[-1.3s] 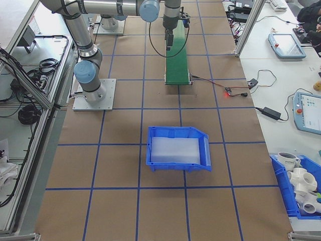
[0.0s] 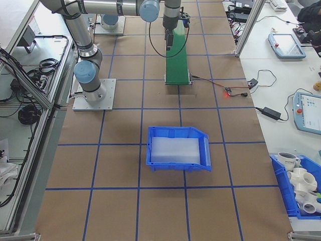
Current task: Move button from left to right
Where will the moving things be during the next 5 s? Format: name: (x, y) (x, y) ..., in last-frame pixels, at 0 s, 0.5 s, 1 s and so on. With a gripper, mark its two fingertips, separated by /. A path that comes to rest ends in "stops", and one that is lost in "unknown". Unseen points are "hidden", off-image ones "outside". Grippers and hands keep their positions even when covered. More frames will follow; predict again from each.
black two-finger gripper: (169, 50)/(169, 48) (169, 50)/(169, 48) (169, 50)/(169, 48) (169, 50)/(169, 48) (169, 50)/(169, 48) (169, 52)/(170, 50) (171, 58)/(172, 55) (173, 63)/(174, 60) (176, 67)/(176, 64) (178, 69)/(178, 66) (180, 70)/(180, 67)

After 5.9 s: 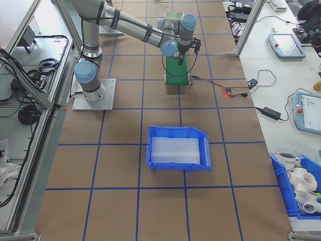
small green and white push button: (176, 55) (176, 58) (177, 62) (177, 66) (178, 71) (181, 82) (183, 93) (177, 114) (170, 135) (164, 143) (162, 146)
black two-finger gripper: (180, 65)/(181, 62) (179, 65)/(180, 62) (178, 67)/(179, 63) (178, 69)/(178, 66) (178, 73)/(178, 70) (181, 84)/(180, 81) (185, 95)/(182, 92) (180, 117)/(176, 114) (174, 138)/(169, 135) (176, 148)/(168, 145) (177, 138)/(168, 136)

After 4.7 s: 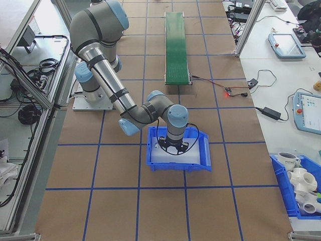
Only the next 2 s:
black two-finger gripper: (177, 152)/(168, 149) (177, 128)/(168, 125) (176, 104)/(168, 100) (175, 79)/(169, 75) (171, 50)/(170, 46)

